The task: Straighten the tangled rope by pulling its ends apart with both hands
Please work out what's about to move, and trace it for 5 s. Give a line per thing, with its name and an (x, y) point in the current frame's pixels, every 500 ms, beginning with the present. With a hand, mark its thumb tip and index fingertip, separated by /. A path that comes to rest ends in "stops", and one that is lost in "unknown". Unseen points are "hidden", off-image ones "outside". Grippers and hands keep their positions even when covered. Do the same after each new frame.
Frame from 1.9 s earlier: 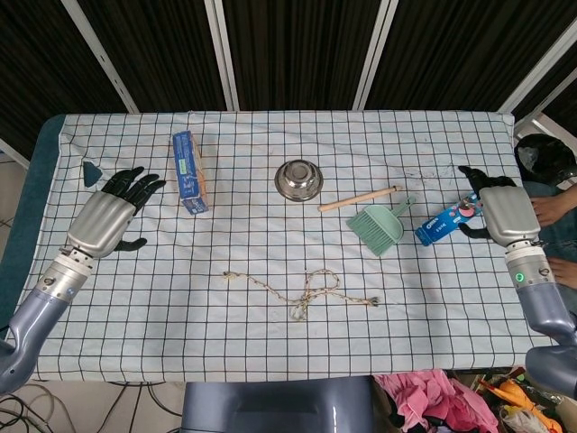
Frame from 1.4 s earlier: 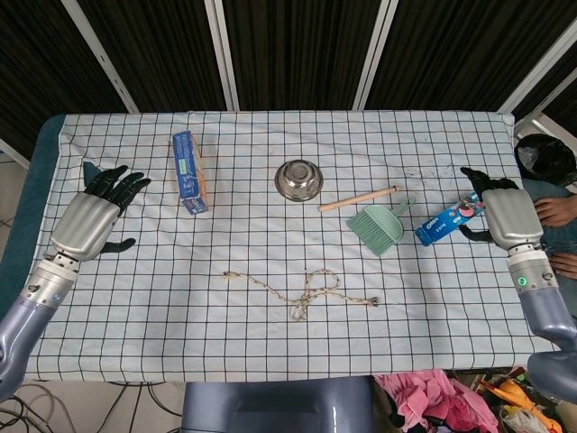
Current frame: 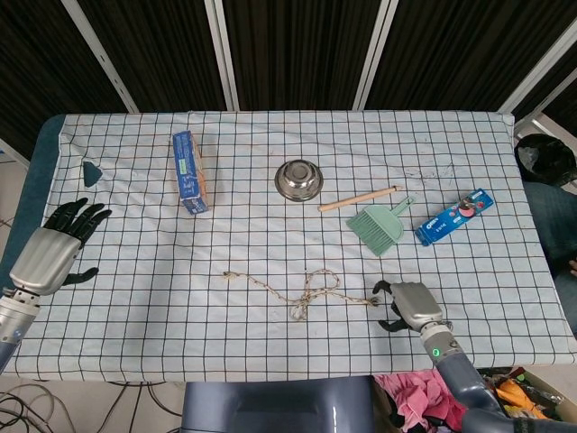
left robot hand: (97, 270)/(111, 211) (101, 269)/(115, 212) (102, 269)/(116, 211) (99, 267)/(113, 209) (99, 267)/(113, 210) (100, 267)/(114, 210) (100, 267)/(113, 210) (134, 271)/(156, 223) (178, 277)/(203, 242) (210, 282)/(229, 259) (224, 283)/(238, 266)
right robot hand: (379, 322)/(373, 291) (363, 311)/(362, 294) (366, 306)/(366, 296) (363, 305)/(366, 298) (363, 304)/(366, 298) (363, 304)/(364, 297) (362, 303)/(364, 297) stops

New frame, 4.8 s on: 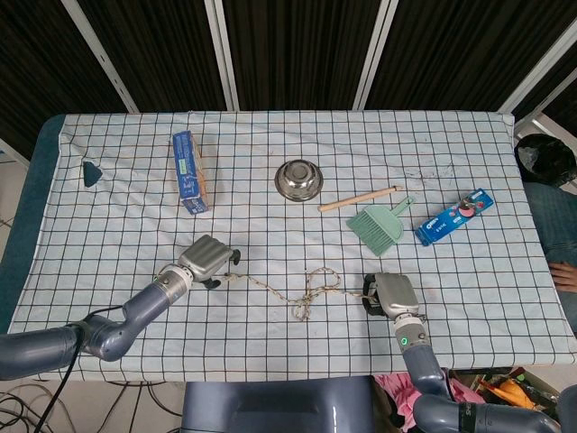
beige braided rope: (305, 291) (305, 291) (305, 291) (305, 291) (305, 291) (306, 291) (305, 290) (305, 289) (307, 280) (313, 267) (322, 272)
left robot hand: (220, 282)/(236, 263) (229, 283)/(240, 269) (235, 280)/(243, 272) (237, 279)/(243, 273) (239, 278)/(243, 273) (240, 278)/(243, 274) (240, 274)/(243, 270) (238, 272)/(243, 266) (235, 265)/(240, 261) (211, 254)/(215, 250) (181, 250)/(186, 246)
right robot hand: (364, 299)/(366, 294) (363, 299)/(365, 294) (363, 299)/(364, 294) (363, 299)/(364, 294) (363, 299)/(364, 294) (364, 298)/(366, 293) (364, 298)/(366, 293) (365, 296)/(367, 291) (368, 293)/(370, 289) (413, 286)/(415, 281) (452, 288)/(454, 284)

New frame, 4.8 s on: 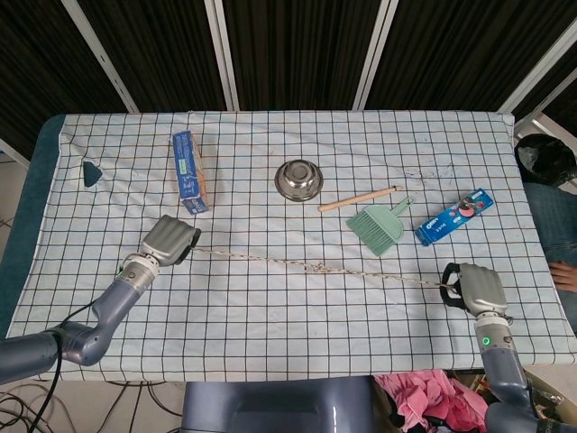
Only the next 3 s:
left robot hand: (188, 251)/(193, 246) (170, 250)/(175, 246) (163, 251)/(168, 248) (162, 253)/(166, 249) (155, 261)/(168, 234) (142, 264)/(159, 215) (131, 260)/(144, 203)
right robot hand: (442, 288)/(444, 283) (467, 289)/(470, 284) (475, 289)/(478, 285) (475, 291)/(478, 286) (473, 299)/(481, 269) (478, 290)/(493, 236) (488, 269)/(508, 207)

